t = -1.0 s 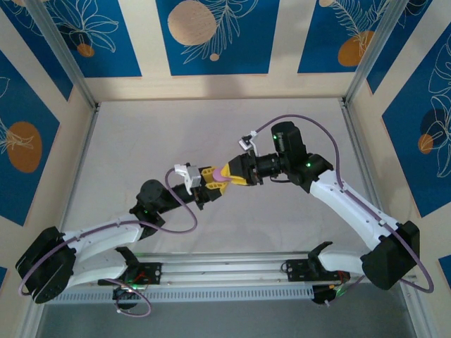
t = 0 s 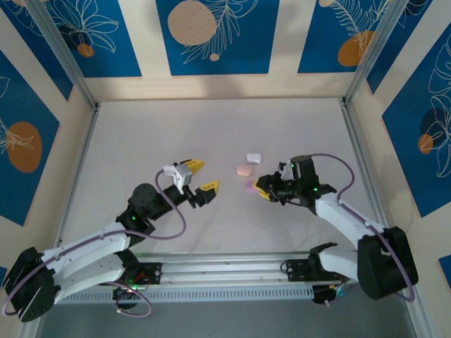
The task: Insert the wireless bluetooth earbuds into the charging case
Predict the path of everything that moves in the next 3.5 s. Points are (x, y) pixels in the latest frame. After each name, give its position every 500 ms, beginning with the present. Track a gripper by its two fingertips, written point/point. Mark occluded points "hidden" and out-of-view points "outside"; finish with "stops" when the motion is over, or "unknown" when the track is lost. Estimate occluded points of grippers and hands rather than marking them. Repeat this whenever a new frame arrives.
purple oval earbud case: (254, 187) (249, 190) (245, 193) stops
robot's left gripper: (205, 164)/(218, 180) (194, 164)/(212, 179) (191, 164)/(209, 178) (191, 165)/(210, 179) (183, 165)/(205, 177) (122, 164)/(149, 163) (128, 166)/(153, 165) (129, 161)/(154, 161)
robot's right gripper: (254, 185)/(257, 189) (244, 190)/(247, 194) (241, 190)/(245, 195) (246, 191)/(255, 198) (263, 171)/(277, 178) (292, 169)/(311, 171) (281, 163)/(302, 161) (283, 159)/(306, 158)

